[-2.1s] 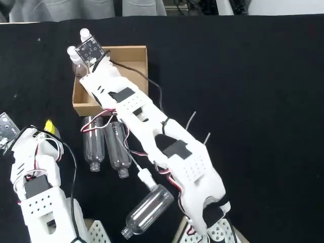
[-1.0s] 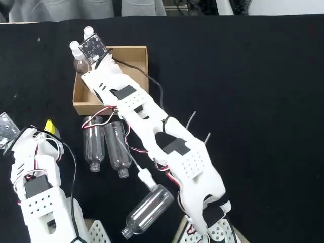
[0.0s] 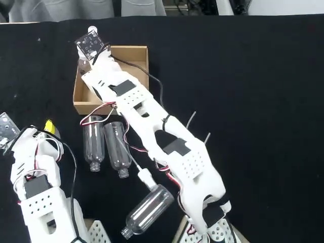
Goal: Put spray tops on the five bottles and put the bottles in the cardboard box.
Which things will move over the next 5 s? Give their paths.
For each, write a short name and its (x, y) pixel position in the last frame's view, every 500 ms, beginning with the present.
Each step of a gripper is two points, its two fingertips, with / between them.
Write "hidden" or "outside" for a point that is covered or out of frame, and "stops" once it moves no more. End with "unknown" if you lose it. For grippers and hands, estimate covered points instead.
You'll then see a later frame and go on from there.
clear bottle with spray top: (87, 65) (87, 65) (91, 65) (94, 65) stops
right gripper: (81, 73)/(97, 65) (82, 73)/(98, 65) (85, 76)/(102, 66) (89, 79)/(106, 68) (96, 82)/(114, 69) (101, 81)/(121, 67) (107, 79)/(127, 65) (114, 81)/(134, 67) (121, 86)/(141, 72) (134, 99)/(153, 85) (141, 121)/(157, 105)

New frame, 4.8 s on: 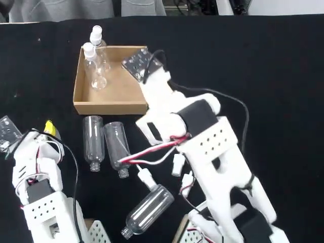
clear open bottle: (148, 211) (148, 211) (148, 211) (148, 211) (148, 210) (147, 210) (147, 209) (147, 204) (156, 188) (174, 166) (199, 150)
white spray top with tube: (140, 169) (140, 169) (140, 169) (141, 168) (143, 166) (144, 164) stops
right gripper: (138, 109)/(158, 95) (144, 138)/(156, 121) (151, 167)/(154, 146) (155, 189)/(152, 167) (156, 201)/(150, 178) (157, 212)/(148, 190) (156, 216)/(147, 196) (156, 212)/(150, 193) (162, 198)/(162, 179) (176, 177)/(183, 159) (197, 161)/(210, 147)

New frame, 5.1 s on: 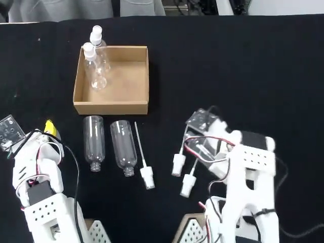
clear open bottle: (204, 147) (221, 148) (224, 149) (224, 149) (226, 151) (230, 150) (232, 149) (233, 148) (232, 149) (230, 151) (230, 157)
right gripper: (202, 158)/(215, 144) (216, 158)/(232, 147) (219, 159)/(235, 149) (219, 159)/(235, 149) (220, 160)/(237, 149) (221, 156)/(240, 146) (221, 151)/(241, 142) (221, 149)/(242, 140) (220, 148)/(240, 139) (217, 146)/(236, 137) (215, 148)/(234, 140)

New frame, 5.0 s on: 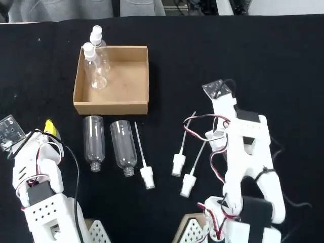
clear open bottle: (230, 157) (229, 160) (228, 161) (224, 159) (219, 154) (214, 149) (209, 145) (211, 139) (208, 139) (205, 139) (203, 139)
left gripper: (49, 119)/(38, 128) (49, 120)/(33, 130) (49, 120)/(33, 130) (48, 120)/(33, 130) (48, 120)/(32, 130) (48, 120)/(30, 131) (46, 118)/(28, 129) stops
right gripper: (215, 148)/(234, 140) (213, 151)/(232, 142) (213, 151)/(229, 142) (211, 148)/(227, 140) (207, 142)/(225, 137) (204, 137)/(223, 133) (200, 133)/(219, 131) (203, 129)/(221, 128) (200, 127)/(219, 125) (197, 125)/(216, 123) (195, 123)/(214, 120)

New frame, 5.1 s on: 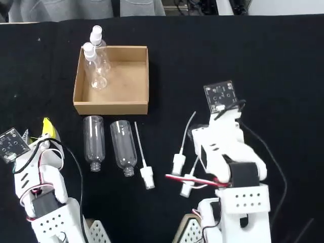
clear open bottle: (202, 139) (175, 169) (180, 171) stops
white spray top with tube: (182, 151) (152, 150) stops
white spray top with tube: (192, 172) (217, 185) stops
left gripper: (46, 118)/(28, 129) (51, 116)/(33, 127) (53, 116)/(34, 125) (63, 120)/(43, 127) (67, 122)/(47, 128) (67, 123)/(48, 129) (68, 124)/(49, 130) stops
right gripper: (194, 123)/(213, 120) (197, 120)/(212, 118) (198, 119)/(214, 117) (201, 116)/(221, 113) (198, 123)/(216, 115) (193, 136)/(202, 122) (188, 150)/(189, 129) (187, 160)/(181, 138) (188, 167)/(176, 150) (189, 174)/(171, 161) (188, 175)/(170, 165)

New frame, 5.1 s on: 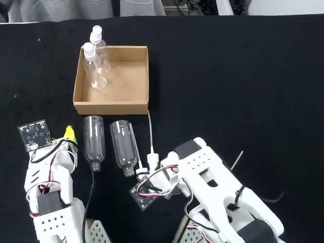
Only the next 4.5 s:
clear open bottle: (179, 170) (179, 171) (181, 172) (184, 170) (184, 164) (180, 156) (180, 149) (182, 135) (206, 123) (233, 116)
right gripper: (188, 175)/(170, 165) (188, 175)/(171, 166) (189, 177)/(174, 165) (191, 178)/(180, 162) (188, 173)/(184, 156) (180, 168)/(188, 150) (175, 158)/(189, 143) (174, 140)/(191, 130) (196, 126)/(216, 121) (222, 115)/(243, 118)

